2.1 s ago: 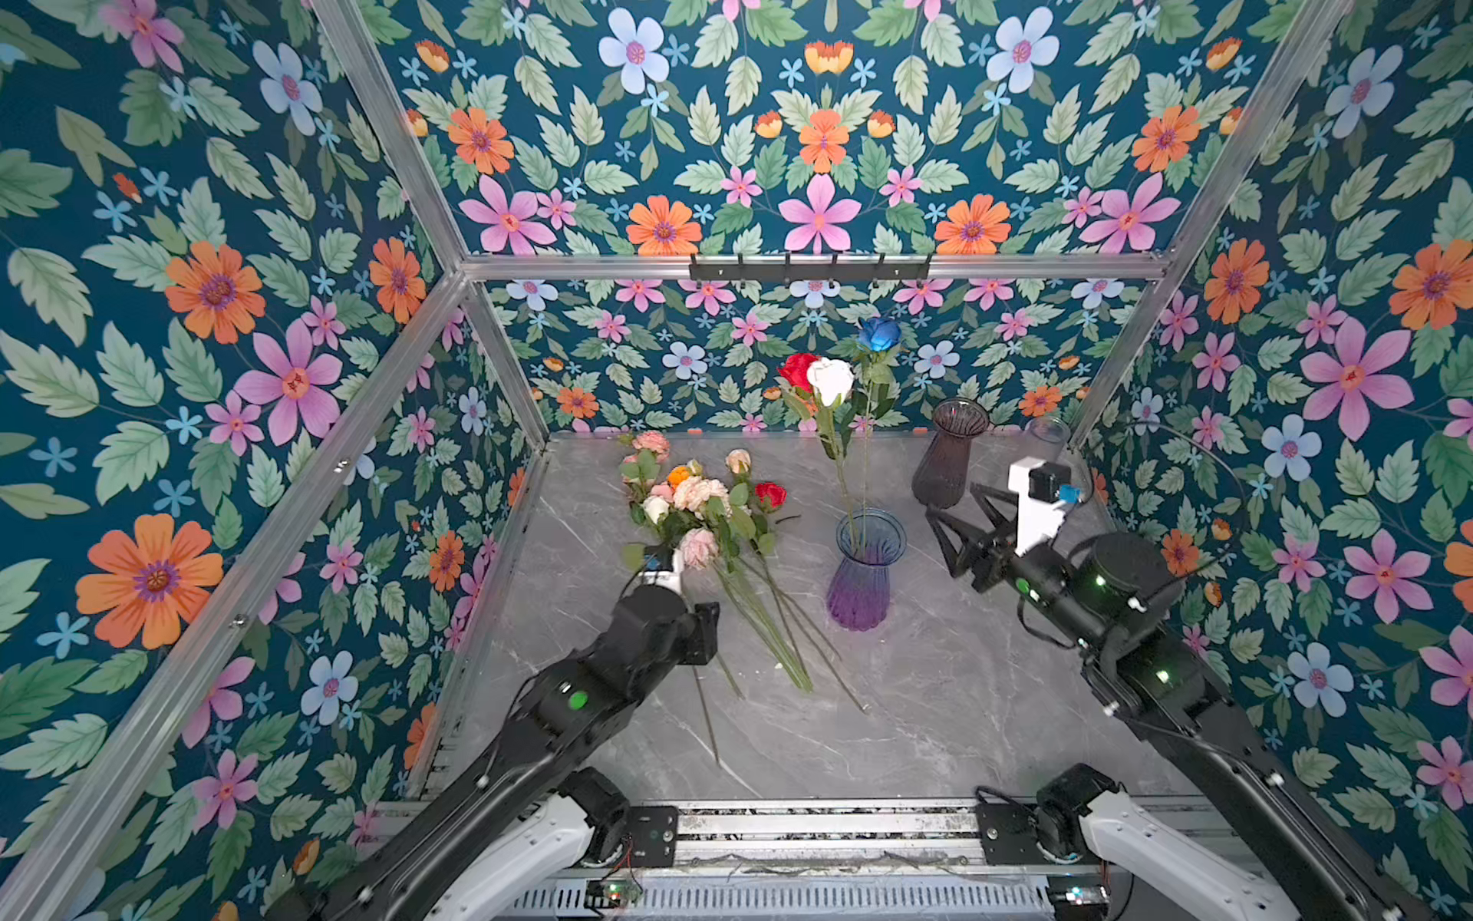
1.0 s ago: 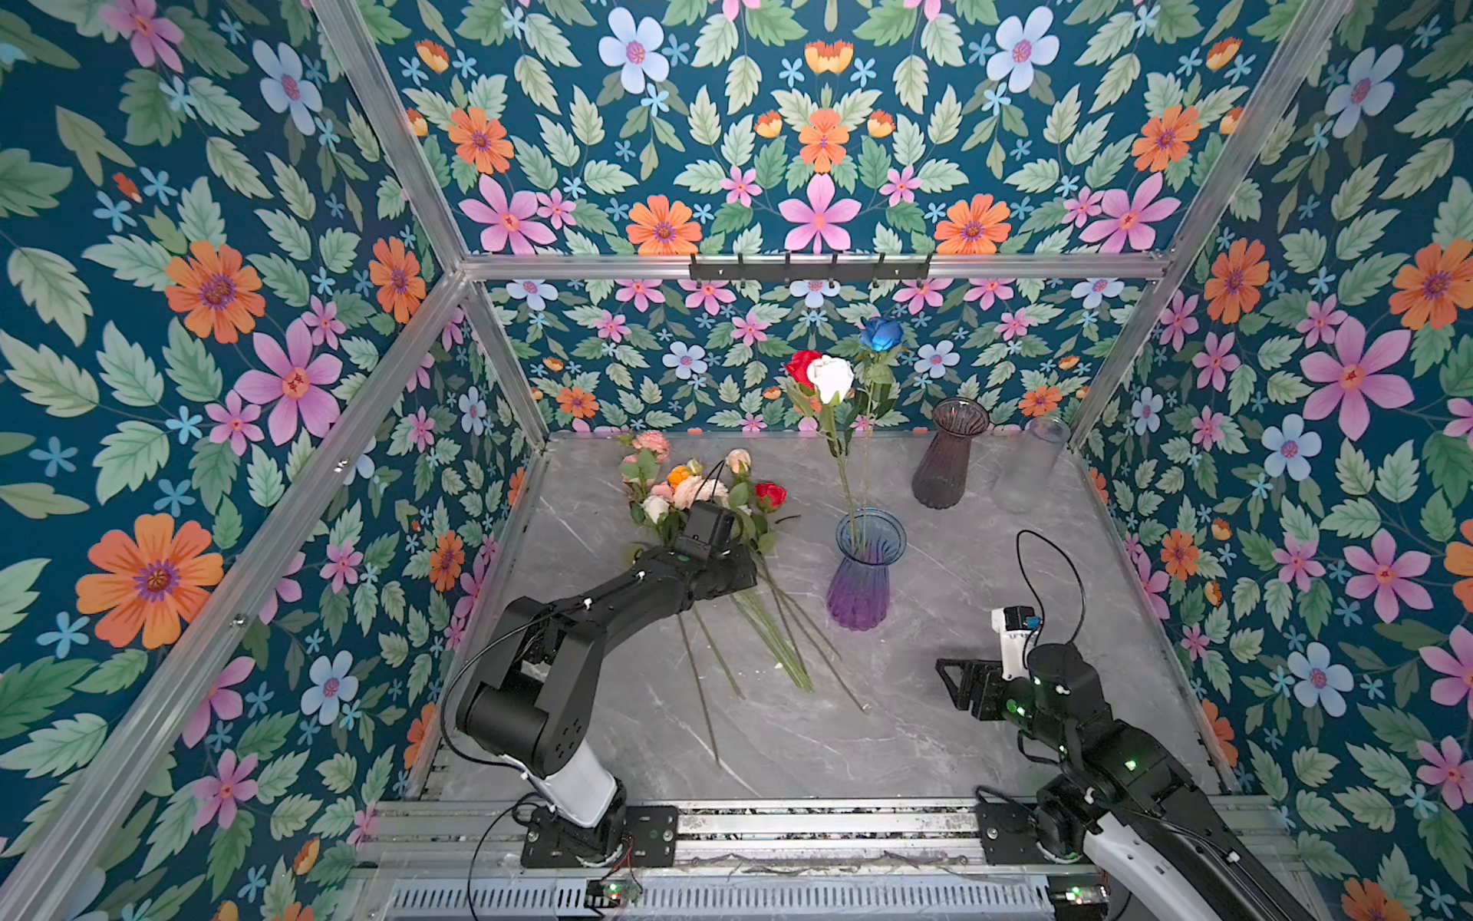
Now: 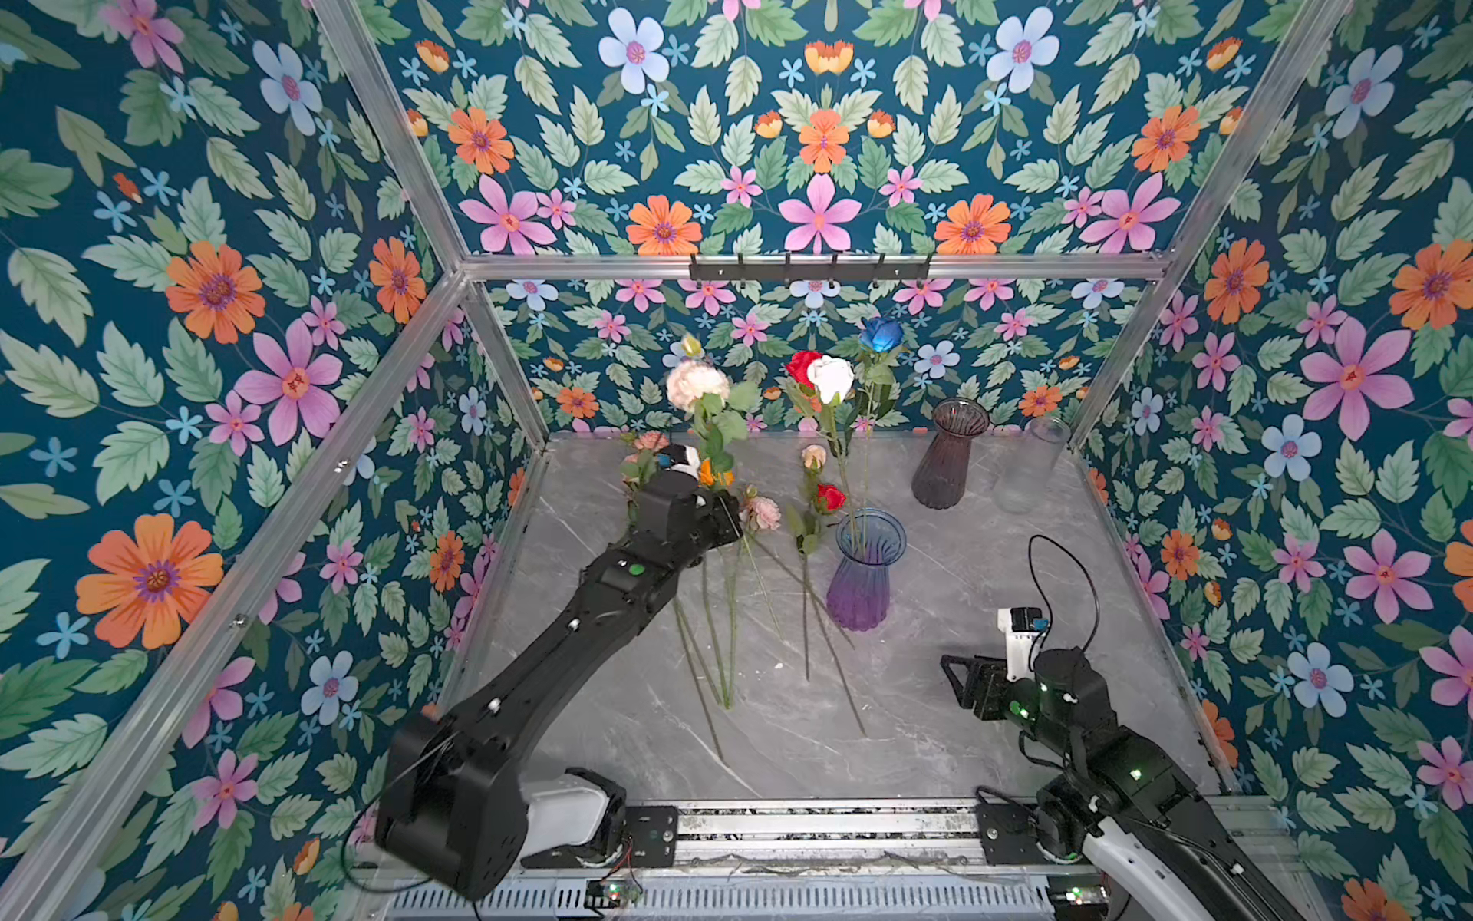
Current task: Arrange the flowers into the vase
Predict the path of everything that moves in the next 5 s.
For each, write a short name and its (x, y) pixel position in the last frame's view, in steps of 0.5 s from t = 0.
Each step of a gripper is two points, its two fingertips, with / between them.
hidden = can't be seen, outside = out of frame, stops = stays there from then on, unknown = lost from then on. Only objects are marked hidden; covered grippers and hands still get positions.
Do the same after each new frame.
purple-blue glass vase: (863, 571) (863, 571) (863, 571) (863, 571) (863, 571) (868, 572) (873, 573) (873, 542) (863, 465) (835, 440) (803, 449)
cream peony stem: (716, 460) (917, 403) (956, 402) (896, 431) (907, 461) (903, 464) (890, 459) (876, 428) (863, 359) (849, 355) (829, 355)
blue rose: (872, 433) (872, 433) (872, 433) (867, 433) (875, 435) (863, 441) (846, 449) (823, 438) (792, 398) (787, 371) (759, 419)
robot's left gripper: (736, 499)/(737, 498) (903, 457)/(905, 459) (931, 457)/(933, 458) (853, 458)/(898, 484) (777, 528)/(822, 557) (706, 571)/(752, 596) (687, 594)/(733, 619) (657, 608)/(702, 632) (651, 624)/(689, 650) stops
robot's right gripper: (942, 661)/(974, 662) (941, 661)/(973, 662) (942, 661)/(974, 661) (936, 653)/(978, 655) (906, 521)/(941, 529) (877, 549)/(910, 560) (882, 553)/(899, 559) (927, 502)/(931, 505) (885, 437)/(890, 439) (860, 424)/(864, 426) (828, 430)/(832, 433)

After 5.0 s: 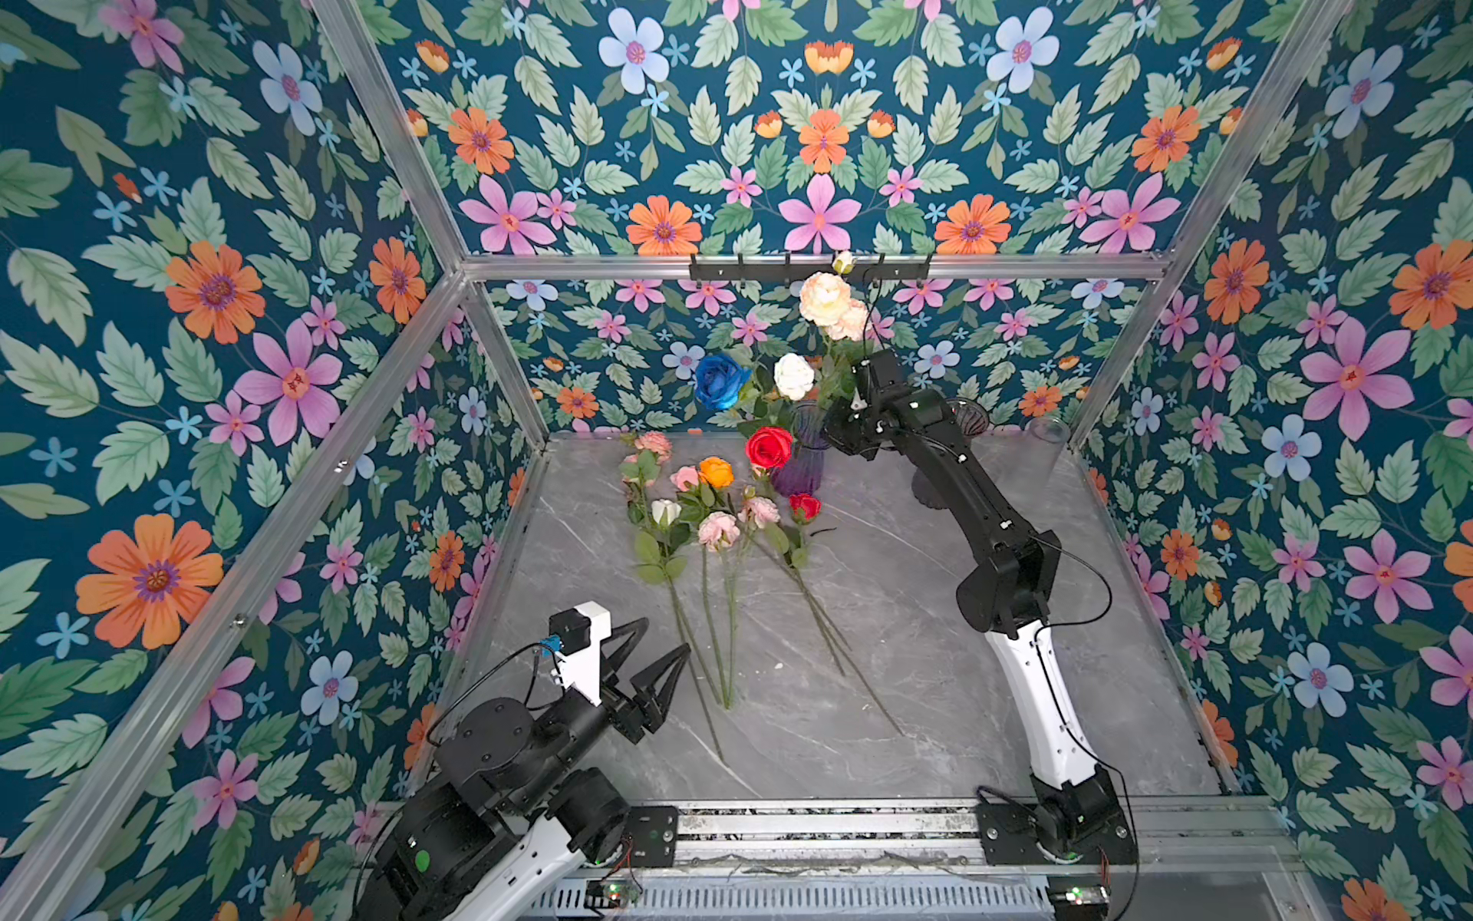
dark maroon glass vase: (948, 454) (948, 454) (948, 454) (948, 454) (948, 454) (948, 454) (948, 454) (947, 464) (944, 504) (913, 602) (896, 618)
blue rose: (759, 419) (768, 432) (777, 446) (777, 439) (765, 404) (757, 384) stops
robot's right gripper: (828, 430)/(832, 433) (847, 433)/(851, 435) (838, 428)/(842, 431) (831, 418)/(851, 431) (834, 405)/(859, 421) (953, 403)/(978, 421) (977, 420)/(1000, 436) (972, 438)/(978, 443) (968, 487)/(972, 490) (922, 594)/(926, 594) (916, 602)/(922, 602)

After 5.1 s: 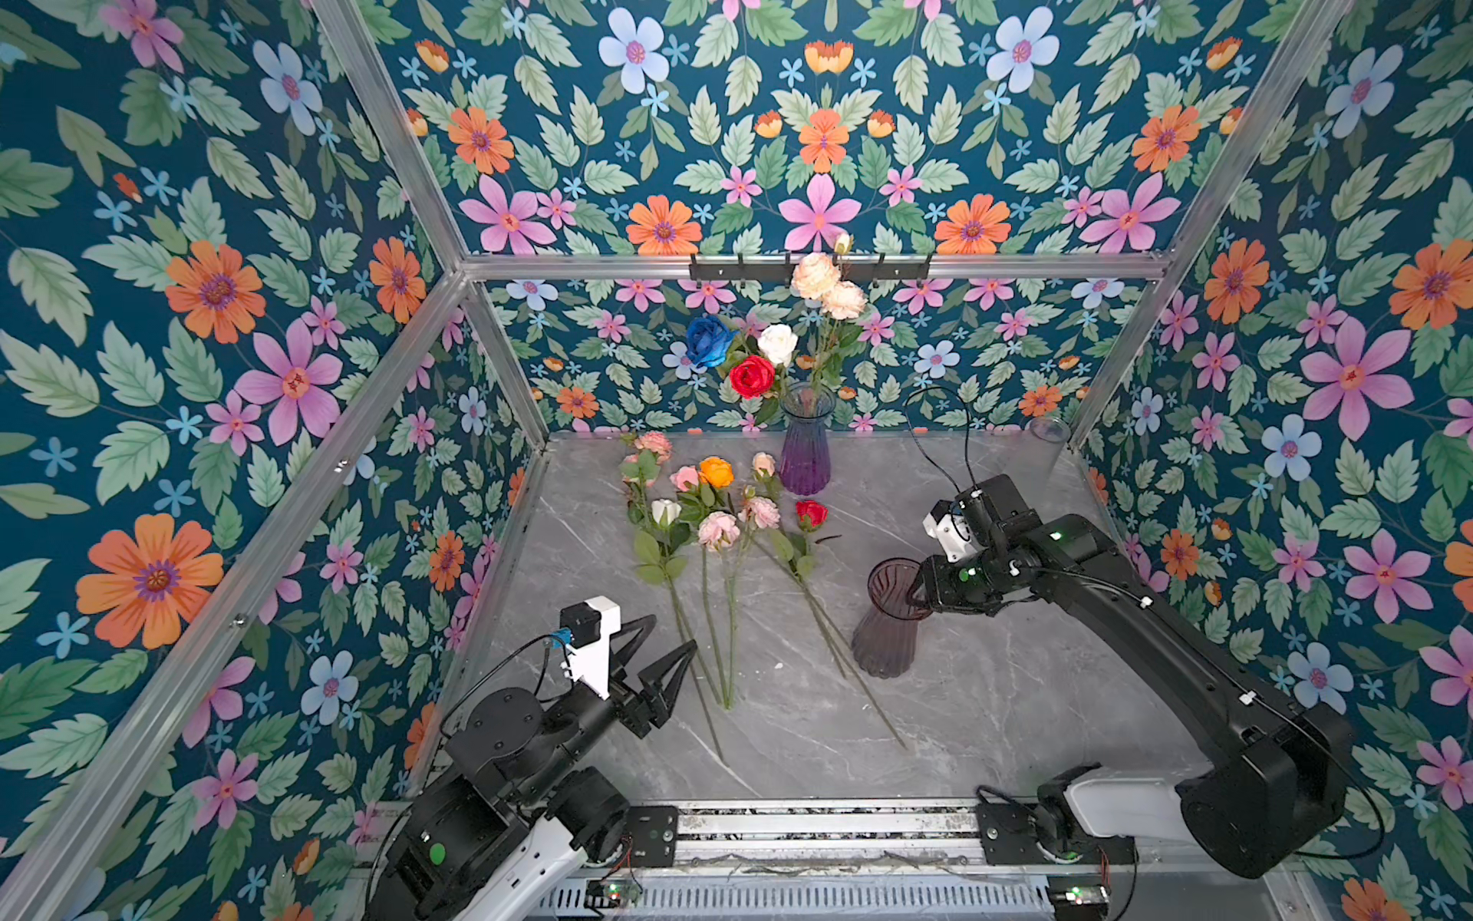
pink peony stem: (732, 580) (732, 580) (732, 580) (732, 580) (731, 575) (719, 542) (688, 489) (702, 481) (718, 500) (711, 509) (649, 509)
pink rose: (700, 571) (700, 571) (700, 571) (700, 571) (701, 564) (696, 519) (665, 444) (711, 419) (743, 437) (746, 447) (762, 456)
robot's left gripper: (661, 619)/(699, 643) (702, 614)/(739, 635) (738, 606)/(770, 609) (727, 576)/(755, 576) (725, 582)/(740, 581) (718, 544)/(719, 544) (697, 502)/(698, 502) (705, 513)/(705, 513) (719, 538)/(720, 538) (713, 549)/(713, 549) (658, 539)/(659, 539)
robot's right gripper: (909, 599)/(931, 600) (940, 575)/(976, 573) (950, 649)/(976, 665) (949, 655)/(974, 668) (948, 654)/(973, 666) (951, 651)/(975, 663) (943, 655)/(969, 666) (955, 610)/(971, 600) (788, 545)/(800, 520) (758, 523)/(759, 520) (773, 516)/(774, 515)

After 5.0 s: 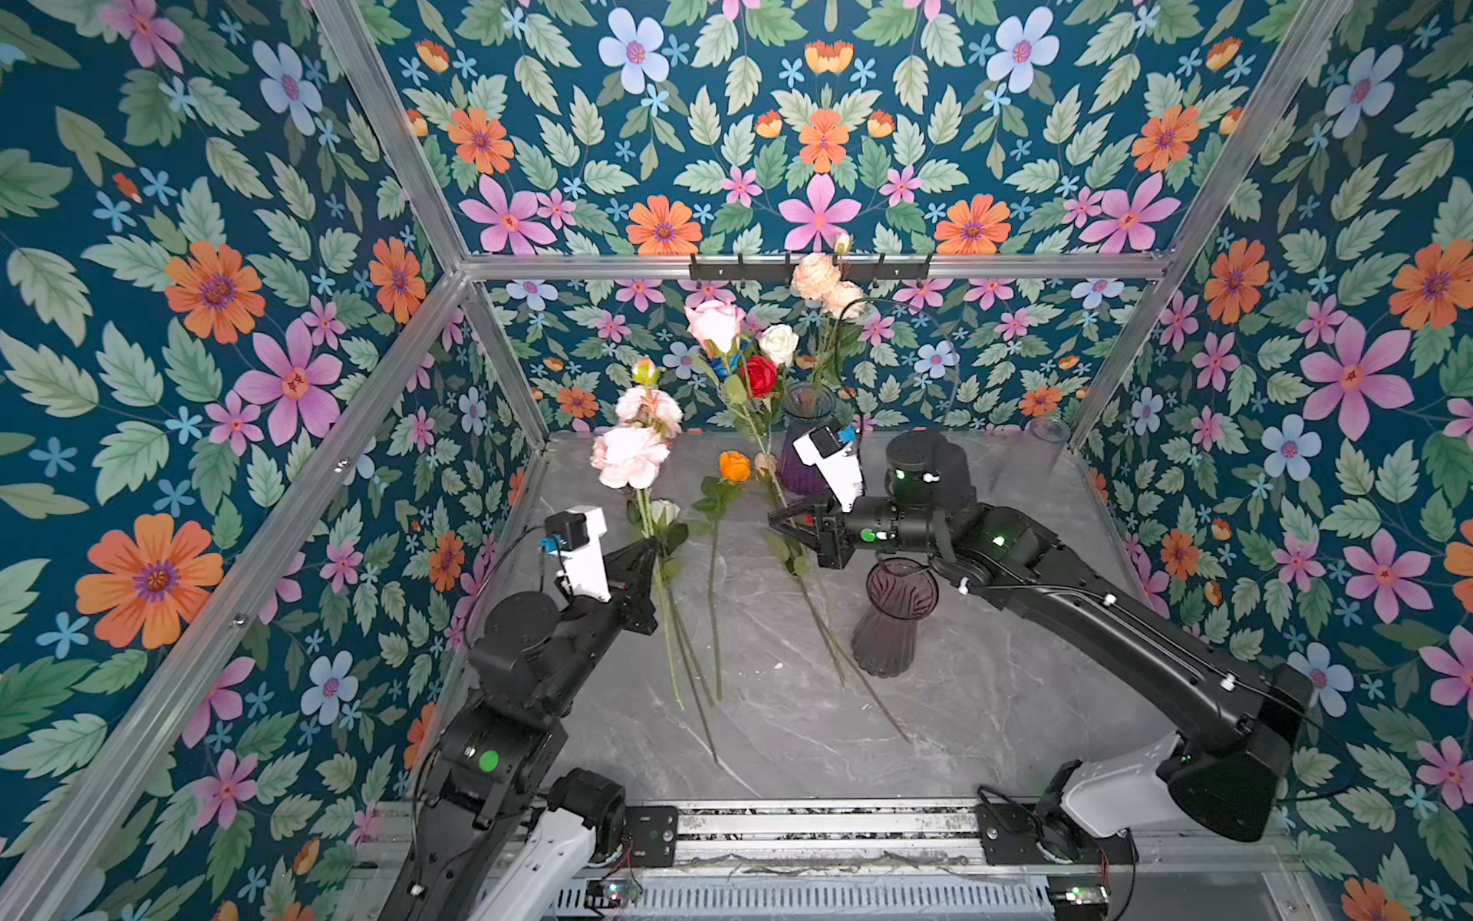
pink peony stem: (649, 509) (744, 492) (838, 474) (915, 461) (920, 477) (930, 539) (941, 541) stops
pink rose: (762, 456) (739, 504) (716, 553) (697, 592) (697, 592) (697, 592) (697, 592) (697, 592) (700, 587) (695, 564) (683, 507)
robot's left gripper: (659, 539)/(659, 539) (697, 537)/(698, 537) (843, 518)/(844, 518) (907, 486)/(907, 486) (903, 514)/(903, 515) (846, 505)/(893, 544) (678, 592)/(709, 583) (689, 578)/(704, 564) (691, 586)/(704, 571) (698, 578)/(704, 571) (696, 521)/(696, 520)
robot's right gripper: (773, 516)/(774, 515) (784, 513)/(822, 489) (942, 580)/(986, 573) (968, 611)/(1012, 611) (965, 617)/(1009, 619) (961, 621)/(1004, 623) (939, 632)/(978, 636) (940, 661)/(979, 664) stops

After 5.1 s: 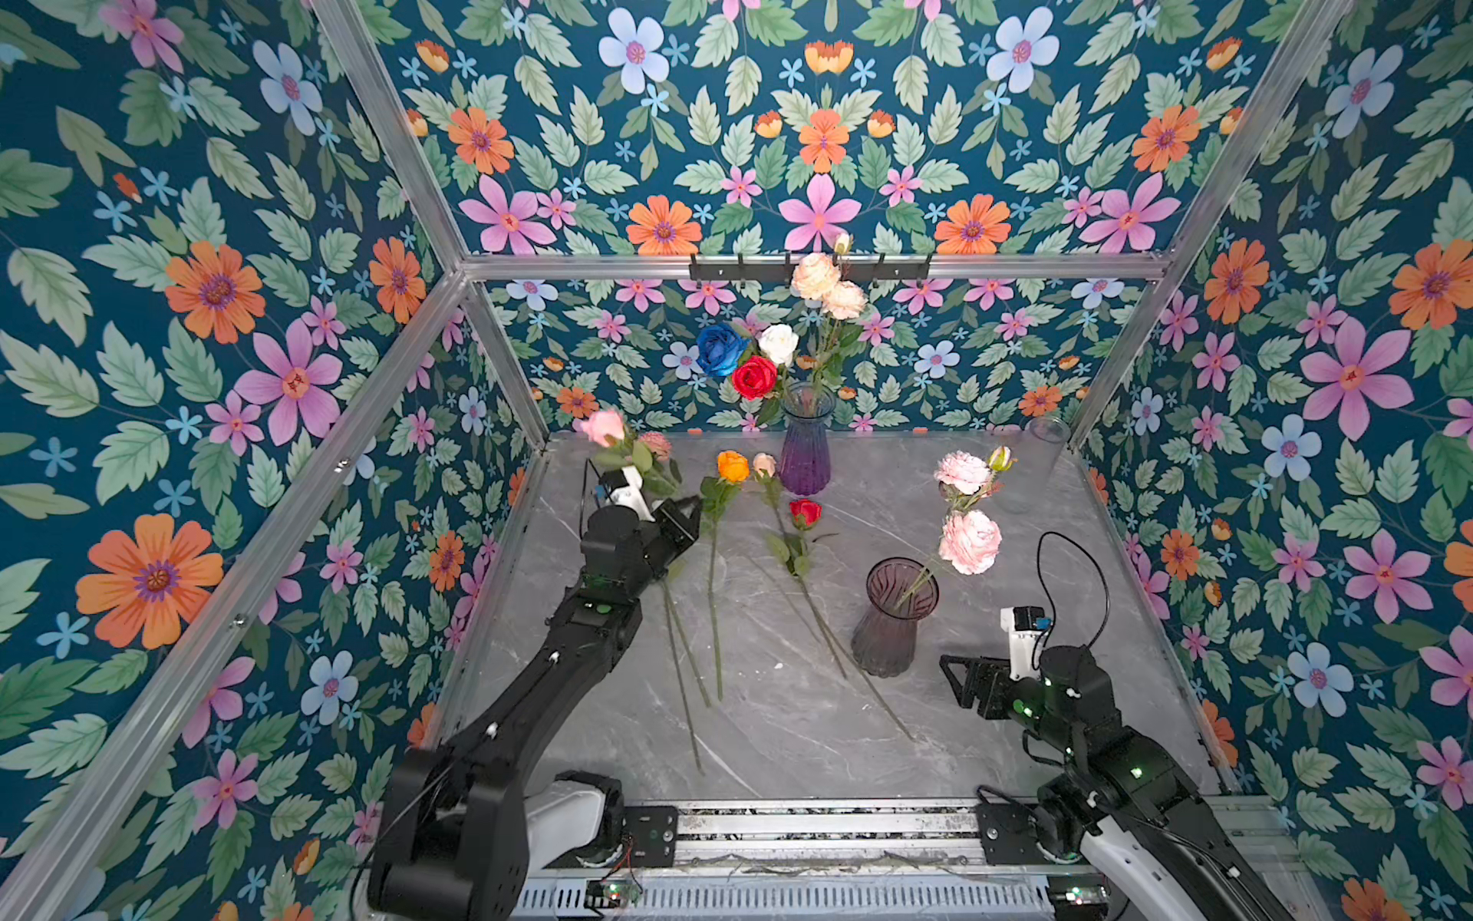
pink rose: (681, 500) (734, 397) (852, 429) (885, 462) (886, 490) stops
white rose with large leaves: (672, 610) (672, 610) (672, 610) (672, 610) (672, 610) (672, 610) (672, 610) (673, 610) (669, 594) (665, 526) (743, 361)
robot's left gripper: (700, 497)/(701, 496) (782, 401)/(783, 401) (876, 429)/(878, 429) (897, 504)/(918, 514) (814, 511)/(849, 523) (684, 574)/(709, 565) (668, 603)/(679, 597) (664, 606)/(669, 604) (662, 601)/(663, 601) (657, 537)/(657, 537) (773, 402)/(773, 402)

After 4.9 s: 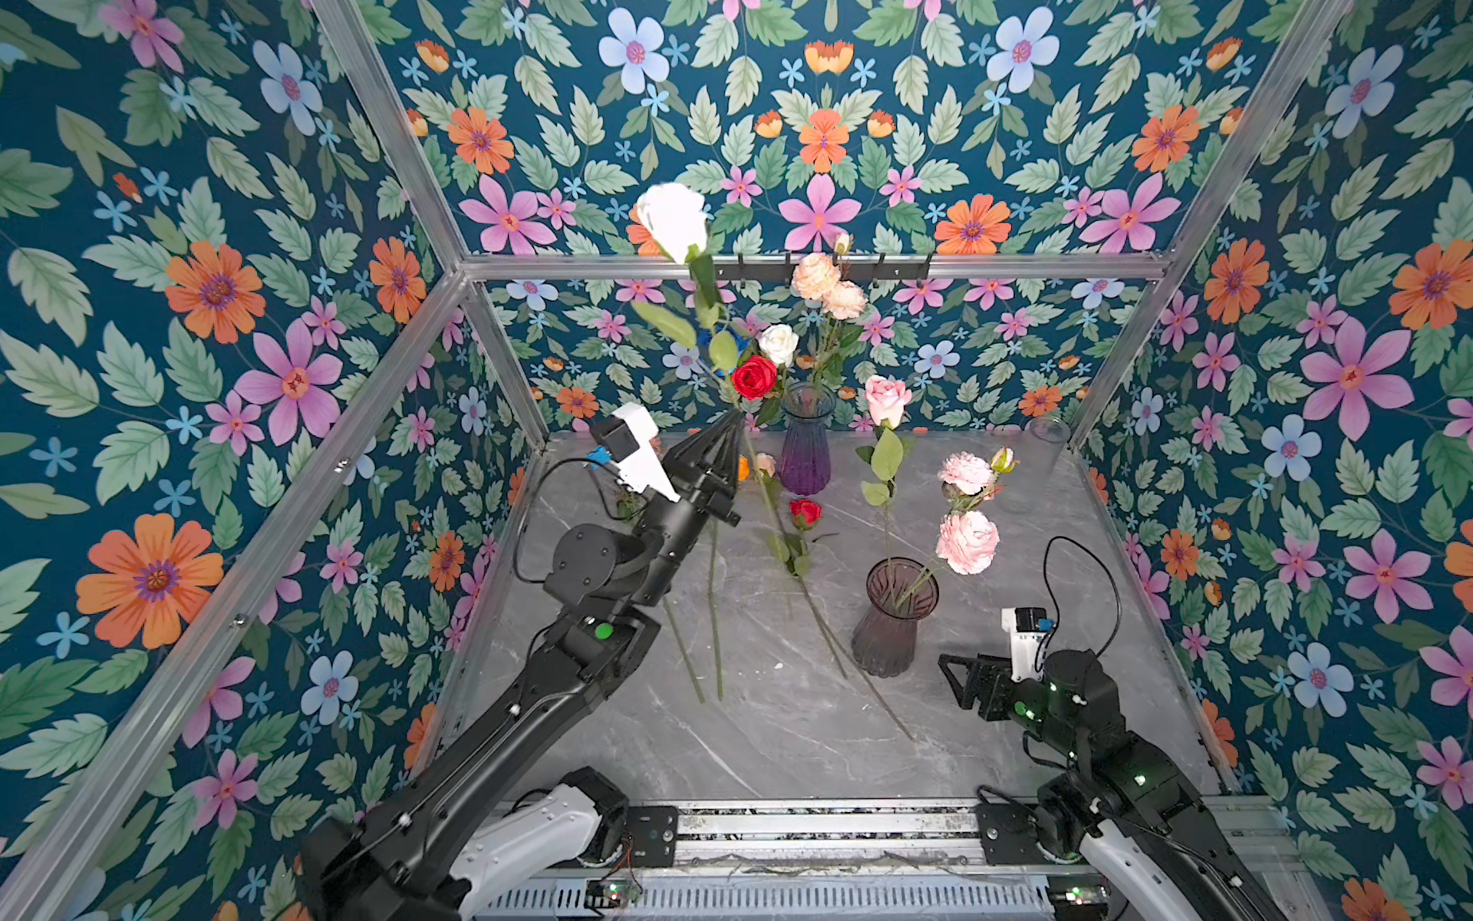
dark maroon glass vase: (893, 617) (893, 617) (893, 617) (893, 617) (897, 610) (901, 602) (906, 593) (907, 546) (922, 508) (925, 484) (918, 472)
pink peony stem: (941, 543) (941, 543) (940, 539) (939, 535) (946, 529) (954, 522) (963, 515) (955, 466) (969, 431) (974, 409) (970, 403)
pink rose: (886, 490) (886, 490) (886, 490) (886, 490) (894, 484) (904, 477) (914, 469) (905, 429) (921, 397) (934, 375) (944, 365)
white rose with large leaves: (720, 357) (891, 387) (939, 457) (987, 527) (1001, 537) (1006, 533) (1012, 528) (1000, 468) (1015, 430) (1014, 411) (1003, 409)
robot's left gripper: (742, 412)/(742, 412) (894, 416)/(894, 416) (904, 497)/(920, 510) (797, 566)/(824, 575) (821, 644)/(857, 670) (864, 635)/(901, 663) (872, 610)/(912, 630) (874, 562)/(911, 575) (890, 526)/(925, 536) (897, 506)/(931, 518) (879, 507)/(913, 517)
robot's right gripper: (939, 660)/(976, 660) (941, 660)/(977, 659) (940, 660)/(977, 660) (946, 646)/(982, 644) (945, 616)/(978, 612) (944, 640)/(973, 638) (939, 671)/(969, 677) (936, 667)/(967, 676) (943, 661)/(975, 669) stops

